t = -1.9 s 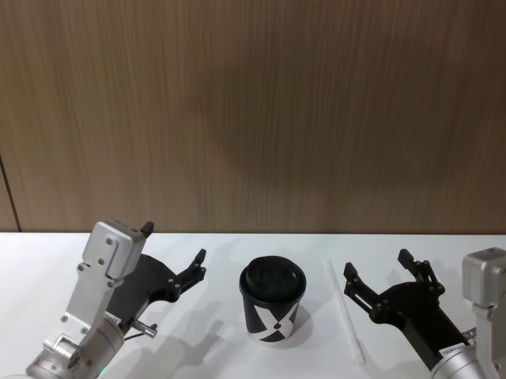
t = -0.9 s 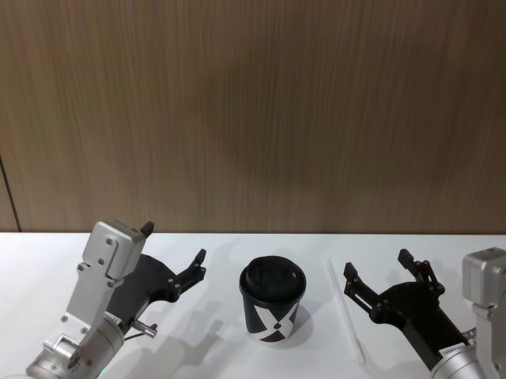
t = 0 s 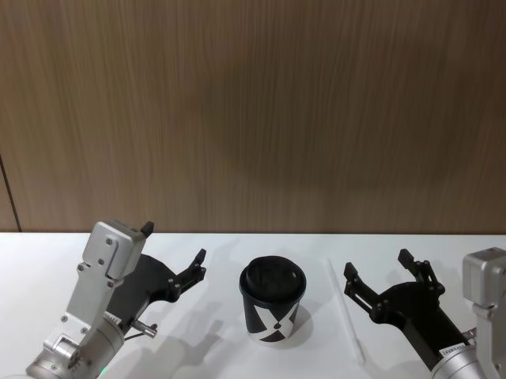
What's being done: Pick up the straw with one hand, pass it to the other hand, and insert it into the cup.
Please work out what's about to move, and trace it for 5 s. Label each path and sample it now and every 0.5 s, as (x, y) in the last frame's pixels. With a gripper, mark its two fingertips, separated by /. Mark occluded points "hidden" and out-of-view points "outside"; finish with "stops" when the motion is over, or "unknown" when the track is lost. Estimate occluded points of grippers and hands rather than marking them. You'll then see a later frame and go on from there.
robot's right gripper: (350, 266)/(403, 252) (350, 279)/(402, 261) (338, 310)/(387, 286) (329, 324)/(378, 303) (326, 342)/(375, 324) (328, 350)/(376, 333) (331, 354)/(378, 338) (331, 358)/(378, 343) (332, 362)/(378, 346) (332, 363)/(379, 347) (332, 357)/(378, 343)

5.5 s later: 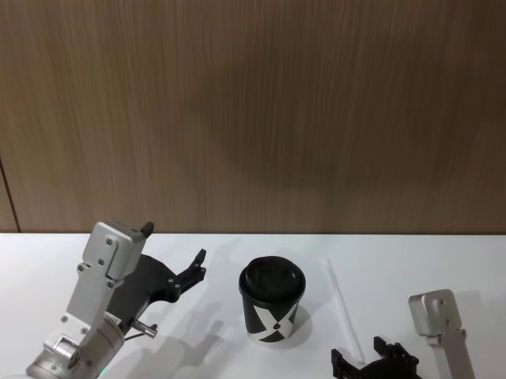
white straw: (345, 310) (339, 313) (333, 316) (332, 313) (346, 283) (367, 240) (377, 209) (380, 187) (384, 164) (385, 154) (385, 152)
robot's left gripper: (151, 224)/(202, 251) (151, 224)/(202, 251) (151, 224)/(202, 251) (151, 224)/(202, 251) (151, 224)/(202, 251) (151, 224)/(202, 251) (151, 224)/(202, 251) (151, 224)/(202, 251) (151, 224)/(202, 251) (151, 224)/(202, 251) (163, 216)/(213, 244)
robot's right gripper: (334, 356)/(377, 343) (344, 353)/(366, 346) (354, 353)/(358, 352) (356, 351)/(358, 351) (371, 327)/(373, 327) (392, 292)/(394, 291) (412, 257)/(414, 256) (422, 239)/(423, 239) (425, 235)/(427, 234) stops

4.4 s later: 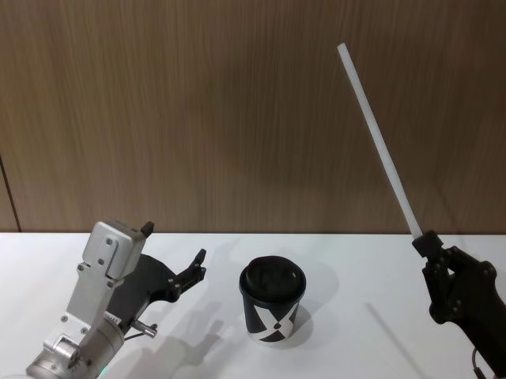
robot's left gripper: (151, 224)/(202, 251) (159, 219)/(209, 246) (186, 204)/(233, 231) (222, 189)/(266, 212) (267, 176)/(304, 192) (319, 166)/(347, 173) (369, 156)/(385, 155) (384, 154)/(395, 148) (388, 158)/(398, 154) (385, 163)/(398, 163) (382, 164)/(398, 165)

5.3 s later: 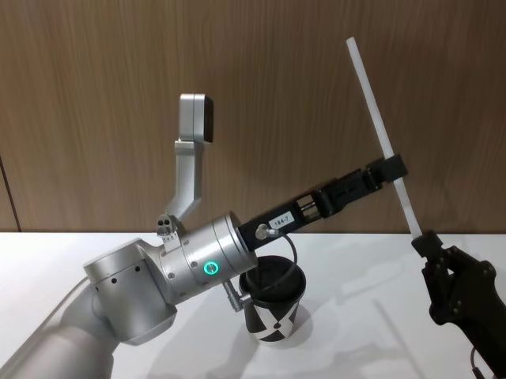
white straw: (389, 151) (385, 152) (385, 152) (385, 152) (385, 152) (384, 153) (382, 153) (382, 153) (377, 153) (362, 153) (337, 150)
robot's left gripper: (387, 162)/(403, 162) (380, 161)/(396, 159) (380, 164)/(397, 161) (390, 165)/(408, 162) (392, 163)/(407, 160) (395, 163)/(400, 162) (393, 164)/(394, 164) (393, 164)/(394, 164) (393, 165)/(393, 165) (378, 173)/(379, 173) (347, 172)/(348, 173)
robot's right gripper: (424, 235)/(425, 233) (424, 235)/(425, 233) (424, 235)/(425, 233) (424, 235)/(425, 233) (424, 235)/(425, 233) (424, 235)/(425, 233) (424, 235)/(425, 233) (423, 235)/(425, 232) (411, 237)/(430, 222) (403, 245)/(438, 216) (402, 247)/(440, 216)

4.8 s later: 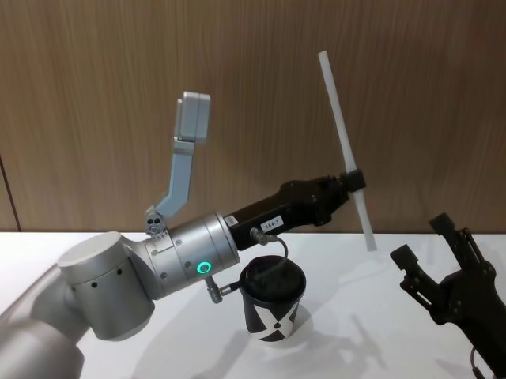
white straw: (347, 152) (321, 148) (303, 164) (288, 175) (277, 179) (277, 178) (285, 180) (294, 183) (299, 186) (303, 190) (307, 194)
robot's left gripper: (360, 174)/(361, 175) (328, 172)/(329, 173) (302, 184)/(303, 185) (283, 199)/(284, 200) (274, 197)/(276, 198) (272, 195)/(273, 196) (282, 197)/(283, 198) (293, 201)/(294, 202) (298, 203)/(300, 204) (304, 208)/(305, 209) (304, 212)/(306, 213)

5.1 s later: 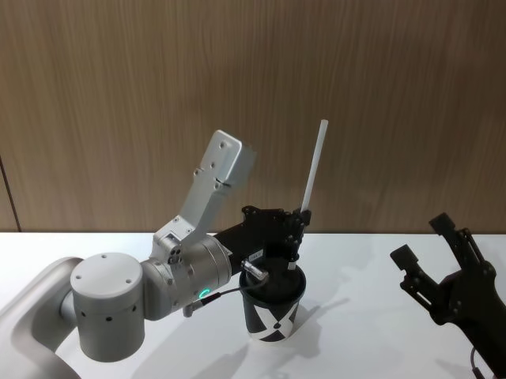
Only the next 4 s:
white straw: (308, 195) (309, 198) (307, 207) (302, 231) (297, 260) (296, 266) stops
robot's left gripper: (305, 212)/(306, 213) (306, 215)/(308, 216) (305, 219)/(306, 220) (302, 223)/(304, 224) (296, 218)/(314, 230) (287, 213)/(325, 237) (271, 203)/(316, 229) (230, 182)/(280, 205) (204, 172)/(257, 193)

